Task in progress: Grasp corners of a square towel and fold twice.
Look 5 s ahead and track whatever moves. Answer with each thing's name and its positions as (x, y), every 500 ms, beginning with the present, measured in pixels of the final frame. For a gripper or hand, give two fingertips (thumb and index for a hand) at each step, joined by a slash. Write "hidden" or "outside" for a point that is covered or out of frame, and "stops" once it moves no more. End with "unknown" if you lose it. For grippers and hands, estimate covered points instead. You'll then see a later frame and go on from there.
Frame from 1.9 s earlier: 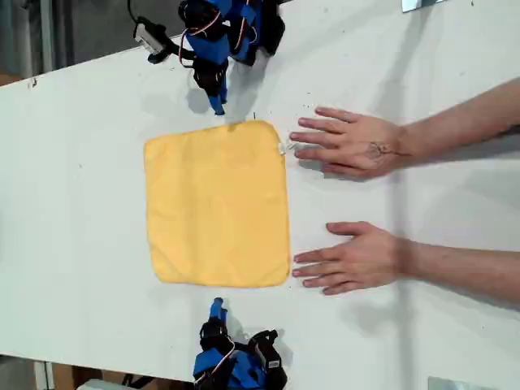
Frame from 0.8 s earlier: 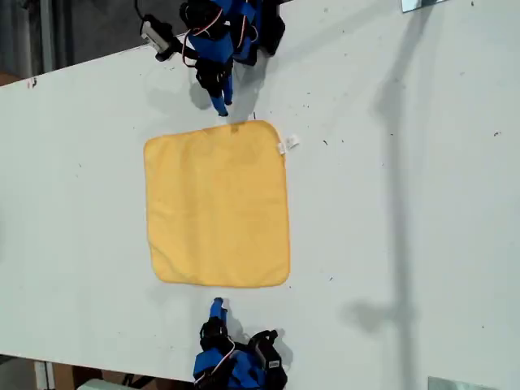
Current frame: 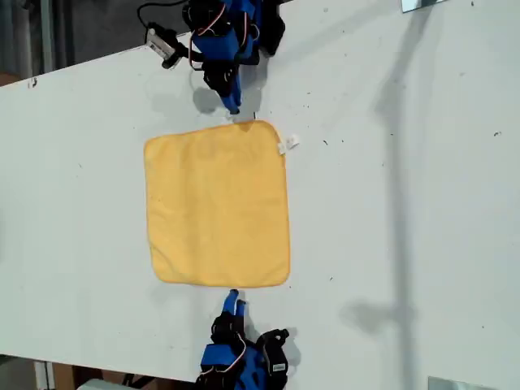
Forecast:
yellow square towel: (218, 206) (218, 206) (218, 206) (218, 206) (219, 206) (221, 207) (223, 208) (223, 208) (223, 208) (221, 208) (207, 208)
right gripper: (235, 113)/(238, 106) (251, 125)/(251, 119) (266, 138)/(263, 132) (281, 149)/(275, 144) (277, 147)/(273, 143) (274, 145)/(272, 142) (274, 145)/(272, 142) (274, 145)/(272, 142) (274, 145)/(272, 142) (266, 144)/(264, 141) (235, 142)/(232, 140)
left gripper: (235, 290)/(241, 301) (237, 287)/(243, 299) (240, 284)/(245, 297) (243, 281)/(248, 295) (259, 274)/(263, 292) (271, 272)/(273, 293) (275, 271)/(277, 292) (282, 266)/(284, 287) (288, 265)/(290, 279) (284, 268)/(283, 273) (246, 266)/(245, 272)

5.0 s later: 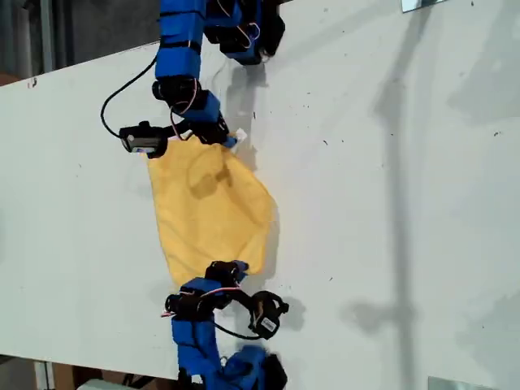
yellow square towel: (207, 208) (183, 212) (167, 214) (173, 216) (178, 215) (181, 214) stops
right gripper: (235, 142)/(232, 140) (170, 152)/(170, 149) (132, 157)/(133, 153) (149, 157)/(149, 153) (163, 155)/(162, 152) (177, 158)/(175, 148) (184, 162)/(183, 142) (191, 166)/(191, 137) (191, 165)/(191, 132) (172, 162)/(174, 130) (174, 155)/(171, 132)
left gripper: (246, 266)/(245, 272) (177, 278)/(176, 284) (142, 286)/(143, 291) (150, 282)/(152, 288) (161, 285)/(162, 290) (179, 280)/(181, 289) (189, 273)/(193, 288) (199, 265)/(204, 287) (205, 266)/(210, 287) (194, 282)/(201, 301) (206, 292)/(212, 307)
hand on the right: outside (500, 62)/(494, 50) (485, 60)/(478, 48) (485, 70)/(476, 56) outside outside outside outside outside (505, 50)/(499, 34) outside

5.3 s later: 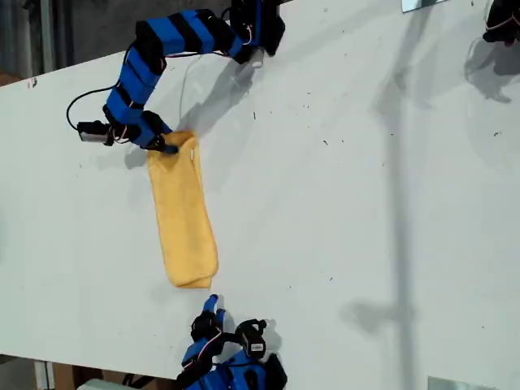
yellow square towel: (183, 210) (182, 190) (179, 174) (179, 179) (180, 200) (182, 204) stops
right gripper: (177, 150)/(171, 133) (176, 131)/(170, 118) (163, 118)/(158, 102) (151, 139)/(147, 127) (154, 196)/(152, 187) (164, 221)/(161, 206) (172, 225)/(167, 197) (179, 190)/(174, 166) (196, 153)/(199, 133) (211, 119)/(223, 102) (215, 119)/(225, 103)

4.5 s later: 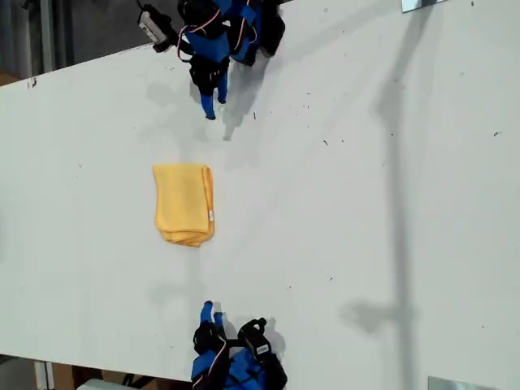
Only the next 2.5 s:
yellow square towel: (184, 204) (184, 204) (184, 204) (184, 204) (184, 204) (196, 202)
hand on the right: outside outside (402, 178)/(391, 169) (291, 195)/(274, 188) (236, 222)/(201, 209) outside
hand on the left: outside outside (409, 197)/(383, 211) (344, 193)/(324, 205) (320, 192)/(300, 204) (346, 188)/(324, 196)

